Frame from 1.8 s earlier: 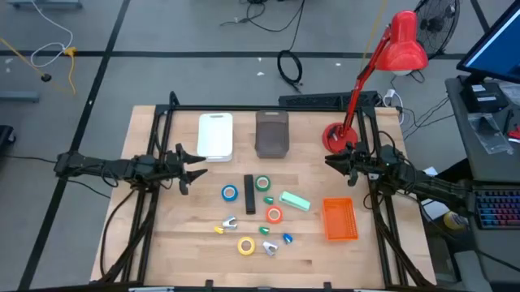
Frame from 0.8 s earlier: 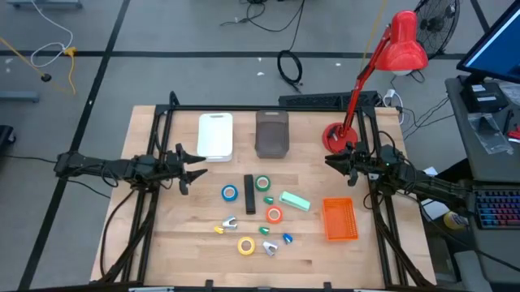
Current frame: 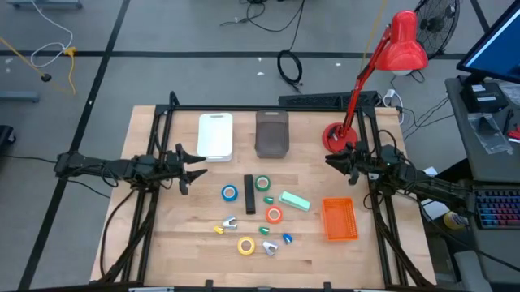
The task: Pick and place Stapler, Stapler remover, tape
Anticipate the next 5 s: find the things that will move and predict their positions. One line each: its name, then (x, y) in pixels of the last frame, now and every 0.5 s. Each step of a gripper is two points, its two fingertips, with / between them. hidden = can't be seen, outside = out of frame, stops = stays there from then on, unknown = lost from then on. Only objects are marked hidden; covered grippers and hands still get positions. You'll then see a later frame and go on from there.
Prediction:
robot's right gripper: (324, 162)/(324, 160) (326, 159)/(325, 157) (331, 158)/(330, 155) (311, 179)/(309, 176) (305, 195)/(304, 191) (306, 202)/(304, 195) (303, 209)/(301, 198) (300, 206)/(301, 195) (301, 212)/(303, 201) (302, 209)/(303, 202) (305, 205)/(306, 199)

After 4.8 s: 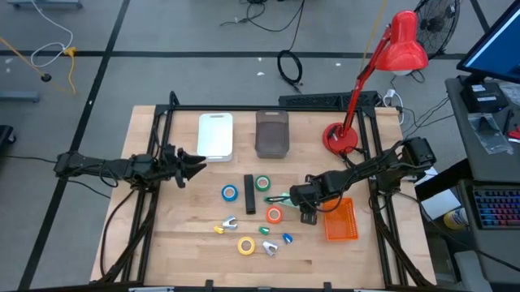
mint green stapler: (296, 201) (283, 190) (271, 179) (264, 173) (262, 171) (260, 168) (260, 170) (261, 172) stops
robot's left gripper: (206, 159)/(207, 165) (206, 157)/(205, 163) (205, 155)/(204, 161) (218, 149)/(219, 158) (238, 152)/(242, 164) (255, 159)/(258, 171) (257, 165)/(260, 177) (249, 161)/(254, 173) (250, 166)/(254, 178) stops
robot's right gripper: (302, 208)/(303, 202) (304, 199)/(305, 193) (282, 187)/(283, 180) (275, 179)/(275, 172) (275, 170)/(275, 163) (280, 170)/(281, 164) (278, 178)/(279, 172) (274, 182)/(275, 175) (271, 182)/(271, 176) stops

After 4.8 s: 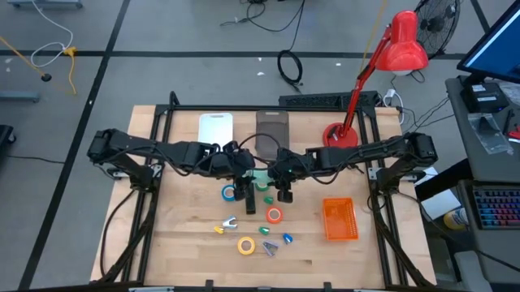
mint green stapler: (259, 176) (259, 176) (252, 171) (245, 166) (236, 157) (219, 139) (219, 137) (221, 137) (223, 137) stops
robot's left gripper: (253, 165)/(256, 177) (253, 166)/(256, 178) (255, 171)/(256, 178) (248, 168)/(250, 175) (231, 149)/(234, 156) (213, 127)/(220, 129) (213, 129)/(219, 130) (216, 131)/(223, 132) (221, 135)/(227, 136) (220, 136)/(231, 137) (220, 128)/(232, 131)
robot's right gripper: (268, 183)/(268, 176) (265, 182)/(266, 176) (265, 183)/(266, 176) (265, 184)/(266, 172) (286, 182)/(288, 169) (305, 187)/(307, 175) (305, 188)/(307, 176) (301, 187)/(303, 175) stops

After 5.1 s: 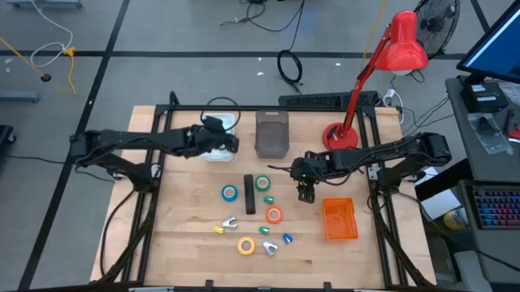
robot's left gripper: (225, 132)/(236, 136) (242, 180)/(248, 188) (242, 186)/(251, 193) (246, 185)/(256, 189) (244, 183)/(255, 186) (244, 179)/(255, 180) (249, 183)/(260, 184) (245, 188)/(256, 188) stops
robot's right gripper: (297, 187)/(299, 175) (297, 187)/(299, 175) (297, 187)/(299, 175) (295, 187)/(296, 175) (301, 178)/(301, 166) (316, 173)/(316, 161) (320, 172)/(321, 160) stops

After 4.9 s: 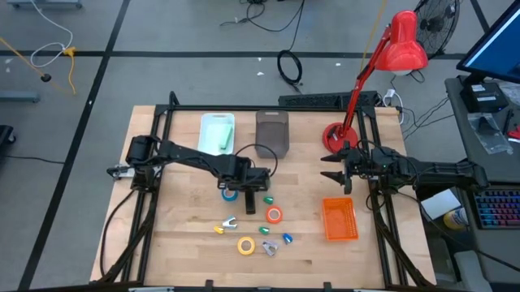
black stapler: (249, 194) (249, 193) (248, 193) (247, 192) (213, 155) (202, 128) (208, 120) (212, 127) (213, 132) stops
robot's left gripper: (242, 186)/(253, 186) (243, 191)/(253, 191) (241, 190)/(251, 191) (243, 186)/(250, 187) (230, 152)/(237, 151) (202, 117)/(209, 117) (210, 113)/(217, 115) (210, 125)/(217, 127) stops

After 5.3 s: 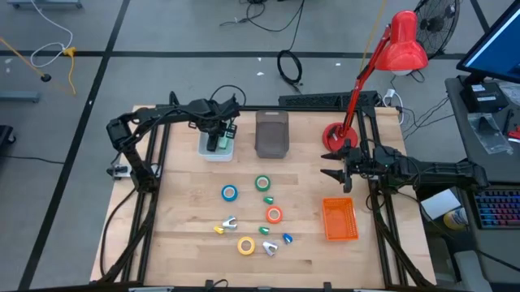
robot's left gripper: (211, 129)/(218, 131) (207, 127)/(221, 131) (205, 120)/(219, 123) (218, 141)/(231, 150) (227, 173)/(236, 185) (215, 159)/(229, 166) (206, 130)/(221, 135) (209, 127)/(222, 132) (208, 127)/(221, 131) (212, 127)/(218, 129) (212, 130)/(216, 132)

